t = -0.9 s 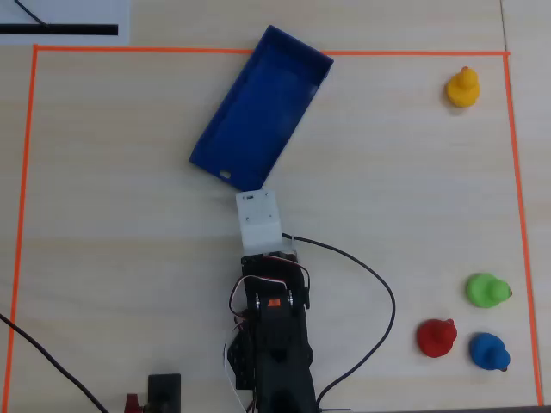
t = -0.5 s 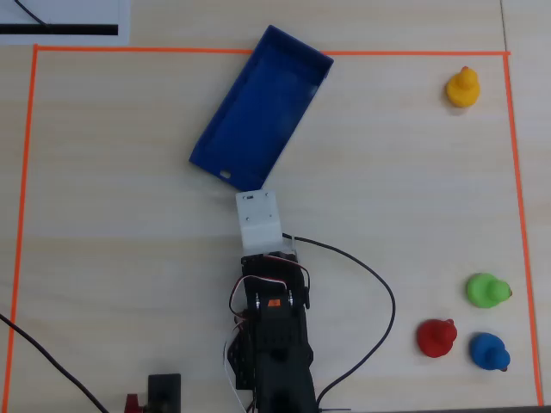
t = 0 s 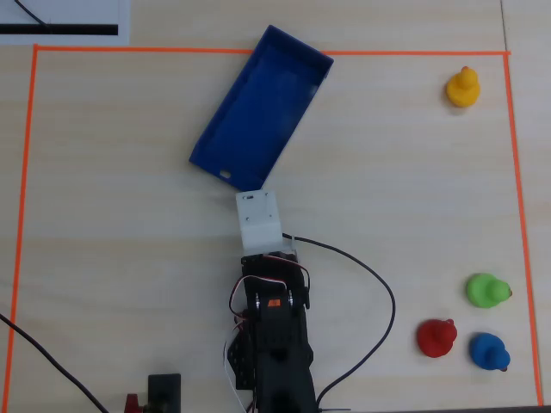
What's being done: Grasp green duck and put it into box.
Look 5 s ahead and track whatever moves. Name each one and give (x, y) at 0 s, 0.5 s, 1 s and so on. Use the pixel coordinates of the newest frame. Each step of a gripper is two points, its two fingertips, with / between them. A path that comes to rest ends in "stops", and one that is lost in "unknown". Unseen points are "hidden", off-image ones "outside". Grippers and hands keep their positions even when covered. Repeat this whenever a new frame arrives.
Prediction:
gripper: (268, 257)/(266, 258) (268, 257)/(266, 258) (268, 257)/(266, 258) (268, 257)/(266, 258) (268, 258)/(267, 258) (307, 228)/(303, 227) (501, 227)/(469, 192) (530, 309)/(500, 256) (515, 310)/(487, 260) (514, 312)/(488, 263) (500, 319)/(474, 271)

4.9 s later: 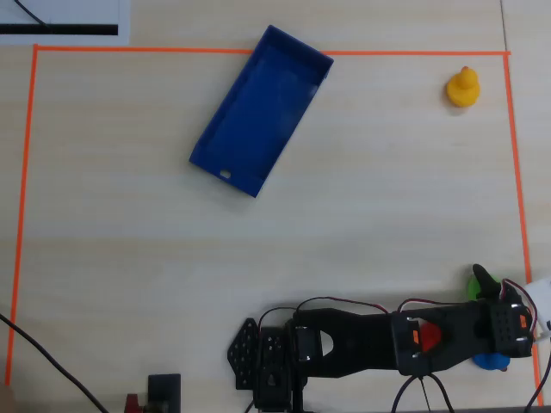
green rubber duck: (488, 290) (498, 300) (506, 293) (463, 207) (385, 146) (262, 126) (254, 113) (244, 108) stops
gripper: (503, 318)/(478, 270) (499, 317)/(487, 295) (506, 310)/(500, 301) (512, 227)/(508, 221) (389, 130)/(383, 126) (257, 120)/(251, 119) (247, 116)/(242, 115) (260, 133)/(241, 130) (295, 128)/(295, 128) (267, 238)/(267, 238) (268, 254)/(268, 254)

